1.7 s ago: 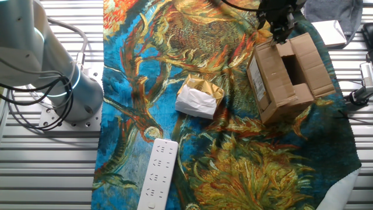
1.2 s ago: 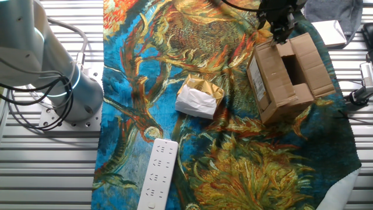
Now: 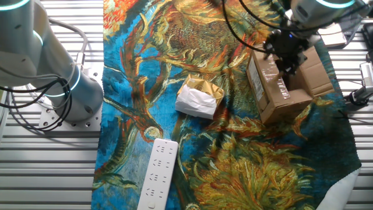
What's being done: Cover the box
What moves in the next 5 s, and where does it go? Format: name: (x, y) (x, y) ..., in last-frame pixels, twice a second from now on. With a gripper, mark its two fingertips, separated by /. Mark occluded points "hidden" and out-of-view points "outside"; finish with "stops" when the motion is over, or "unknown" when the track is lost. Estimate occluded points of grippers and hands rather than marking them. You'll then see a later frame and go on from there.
brown cardboard box: (286, 79) (286, 79) (285, 78) (281, 78) (276, 78) (269, 77) (265, 77) stops
gripper: (268, 60)/(280, 75) (271, 62)/(283, 76) (269, 63)/(281, 77) (265, 65)/(277, 79) (258, 66)/(268, 81) (251, 63)/(259, 79) (247, 62)/(255, 78) (257, 60)/(267, 75) (266, 55)/(277, 70) (265, 55)/(273, 65) (264, 53)/(272, 64)

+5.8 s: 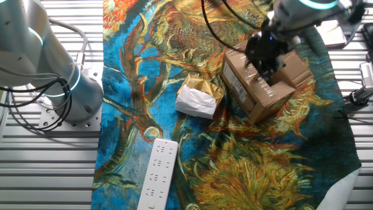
gripper: (249, 66)/(257, 77) (250, 67)/(260, 82) (254, 59)/(265, 74) (258, 41)/(269, 57) (261, 24)/(271, 40) (261, 21)/(269, 36) (261, 24)/(267, 34) (263, 24)/(268, 34) (262, 24)/(267, 34) (261, 24)/(267, 34) (259, 22)/(264, 32)

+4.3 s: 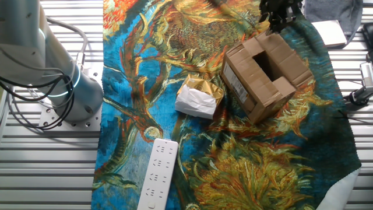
brown cardboard box: (265, 76) (265, 76) (265, 76) (265, 76) (265, 76) (265, 76) (265, 76) (265, 76) (264, 75) (258, 79) (258, 81)
gripper: (262, 24)/(268, 34) (259, 22)/(265, 32) (260, 22)/(265, 32) (269, 22)/(275, 32) (275, 24)/(281, 33) (279, 20)/(285, 30) (280, 24)/(287, 34) (275, 33)/(281, 43) (272, 37)/(279, 47) (261, 46)/(268, 56) (250, 54)/(257, 64)

